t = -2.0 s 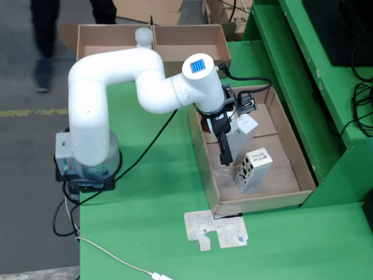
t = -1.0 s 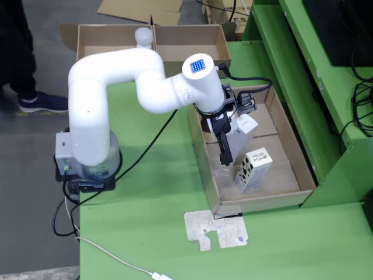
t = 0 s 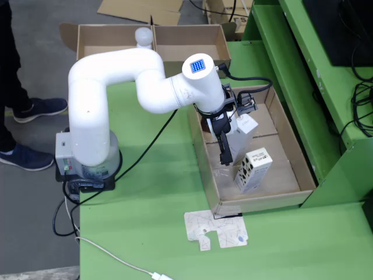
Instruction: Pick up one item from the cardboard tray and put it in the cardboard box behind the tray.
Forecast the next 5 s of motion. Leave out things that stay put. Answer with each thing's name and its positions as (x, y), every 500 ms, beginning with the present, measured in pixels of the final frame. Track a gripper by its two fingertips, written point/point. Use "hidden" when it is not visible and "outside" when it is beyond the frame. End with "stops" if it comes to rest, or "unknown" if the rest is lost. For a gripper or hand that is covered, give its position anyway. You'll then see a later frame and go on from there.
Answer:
black two-finger gripper: (227, 163)/(217, 121) (229, 164)/(219, 121) (232, 164)/(221, 122) (235, 164)/(223, 122) (238, 164)/(226, 122) (246, 165)/(231, 123) (253, 168)/(238, 126) (259, 170)/(242, 128) (263, 177)/(246, 134) (264, 180)/(247, 136) (267, 179)/(249, 136)

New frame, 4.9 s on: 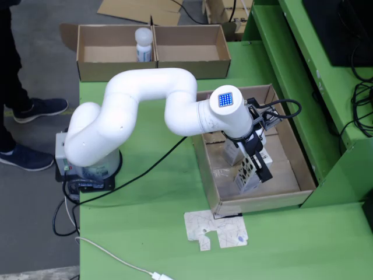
black two-finger gripper: (266, 180)/(248, 137) (269, 176)/(251, 133) (268, 177)/(250, 135) (268, 179)/(250, 136) (269, 180)/(251, 137) (270, 181)/(252, 137) (271, 181)/(252, 137) (270, 185)/(251, 142) (272, 186)/(253, 143) (276, 185)/(256, 141) (278, 182)/(257, 139)

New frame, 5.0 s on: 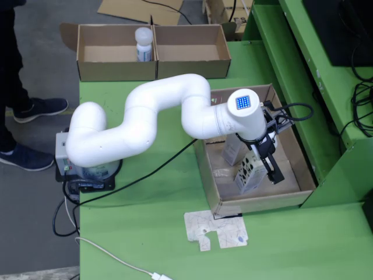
white carton with black spots: (254, 170) (254, 170) (254, 170) (254, 170) (254, 170) (252, 169) (252, 169) (252, 169) (253, 169) (261, 170) (271, 170)
black two-finger gripper: (278, 182)/(257, 139) (271, 186)/(251, 142) (274, 184)/(254, 141) (273, 183)/(254, 141) (272, 183)/(254, 142) (265, 173)/(257, 149) (265, 171)/(257, 149) (265, 171)/(257, 149) (265, 171)/(258, 150) (271, 171)/(263, 150) (277, 170)/(270, 149)

